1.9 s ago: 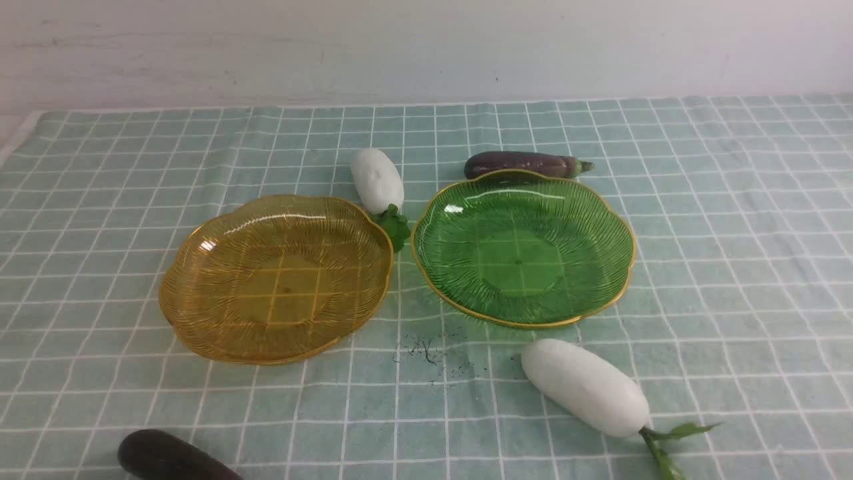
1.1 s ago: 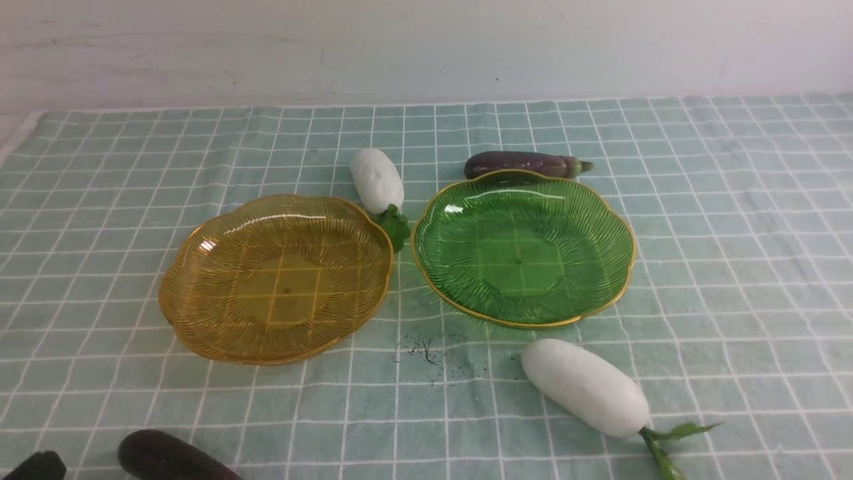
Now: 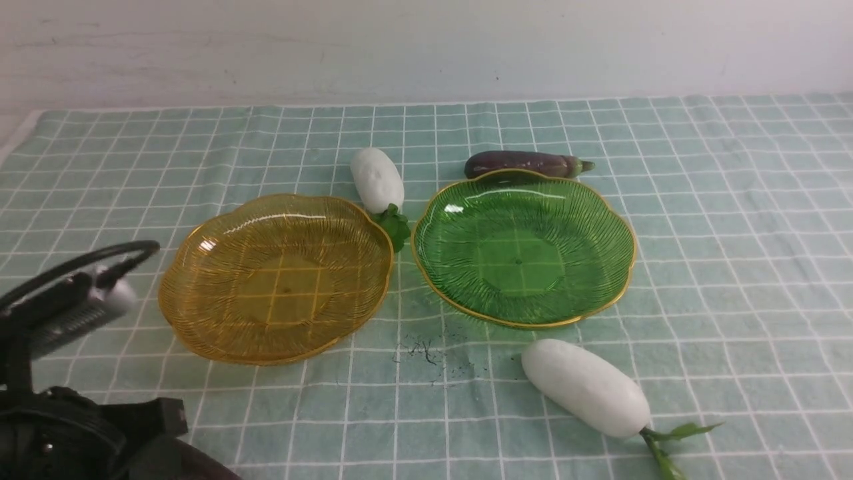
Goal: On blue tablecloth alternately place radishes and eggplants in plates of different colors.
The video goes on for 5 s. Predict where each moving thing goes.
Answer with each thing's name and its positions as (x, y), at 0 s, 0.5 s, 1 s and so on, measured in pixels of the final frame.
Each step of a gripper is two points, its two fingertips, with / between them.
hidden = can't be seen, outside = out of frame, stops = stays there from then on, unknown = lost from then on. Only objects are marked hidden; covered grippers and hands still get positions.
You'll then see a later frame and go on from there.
purple eggplant with pale stem: (185, 468) (185, 468) (185, 468) (202, 431) (216, 292) (255, 271) (300, 272) stops
white radish with green leaves: (592, 391) (592, 391) (592, 391) (592, 391) (592, 391) (591, 393) (586, 370) (570, 239) (549, 245) (532, 246) (530, 245)
robot's left gripper: (172, 444)/(172, 444) outside outside/(221, 459) (193, 469)/(226, 446) (199, 242)/(233, 232) (240, 259)/(273, 251) (250, 180)/(269, 177) (313, 68)/(320, 66) (344, 167)/(386, 152) (353, 187)/(394, 171) (370, 186)/(402, 170)
robot's right gripper: outside (815, 339)/(815, 339) (730, 316)/(730, 316) (726, 324)/(726, 324) (641, 375)/(652, 364) (592, 405)/(635, 361) (595, 437)/(627, 413) (559, 236)/(599, 219) (526, 213)/(564, 207) (520, 203)/(580, 194) (521, 188)/(578, 179)

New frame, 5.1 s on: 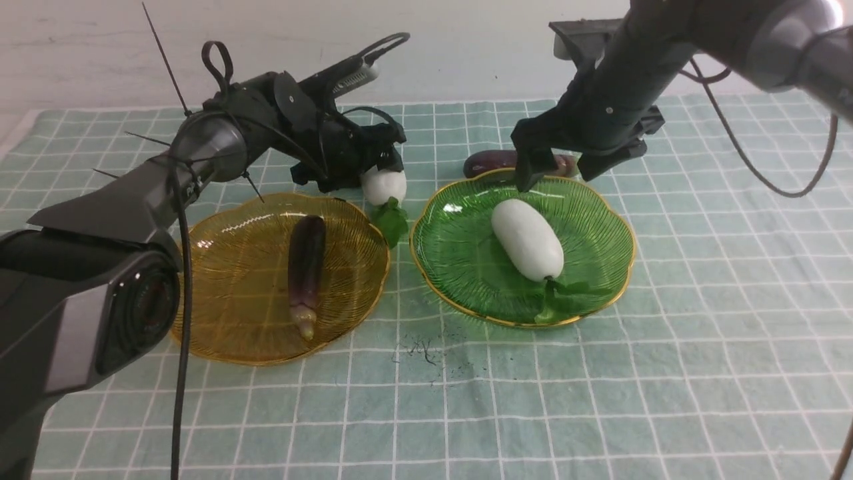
purple eggplant with green stem: (525, 165) (525, 165) (525, 165) (525, 165) (525, 165) (525, 165) (525, 165) (520, 163) (521, 136) (440, 148) (339, 170)
white radish with green leaves: (382, 184) (433, 91) (497, 221) (494, 229) (490, 236) (486, 244) stops
robot's left gripper: (370, 172)/(403, 159) (435, 98)/(475, 90) (488, 205)/(530, 205) (460, 209)/(514, 205) (479, 99)/(480, 99) (412, 129)/(412, 129) (410, 130)/(410, 130) (410, 130)/(410, 130) (406, 129)/(406, 129) (323, 47)/(323, 47) (105, 2)/(105, 2)
robot's right gripper: (524, 183)/(580, 173) (621, 44)/(667, 29) outside (722, 39)/(729, 37) (623, 86)/(661, 85) (579, 142)/(609, 156) (567, 151)/(592, 172) (566, 158)/(574, 167) (568, 140)/(575, 148) (562, 39)/(568, 48) (431, 60)/(441, 62)

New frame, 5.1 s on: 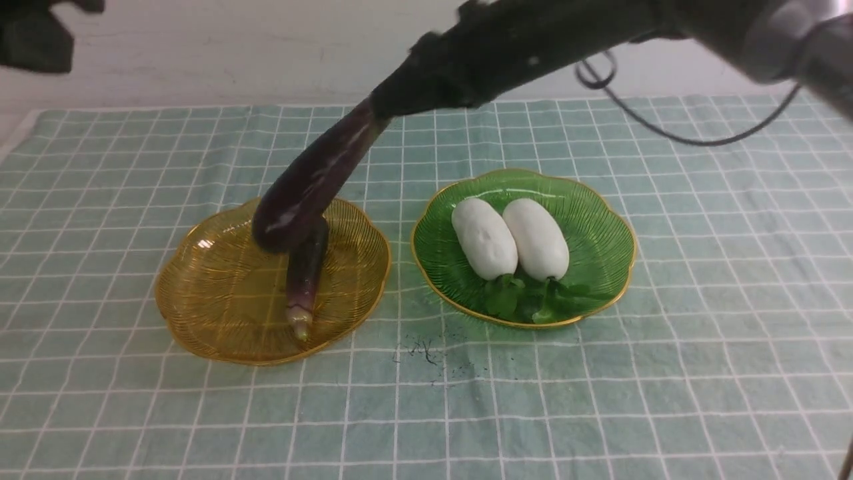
purple eggplant with green stem: (319, 175) (292, 218) (265, 261) (255, 279) stops
robot's left gripper: (66, 53)/(66, 53) outside outside outside outside (44, 307)/(44, 307) (22, 368)/(22, 368) (5, 408)/(5, 408) outside outside outside
robot's right gripper: (382, 101)/(393, 101) (276, 203)/(290, 199) (264, 222)/(313, 209) (465, 72)/(486, 65) outside outside outside stops

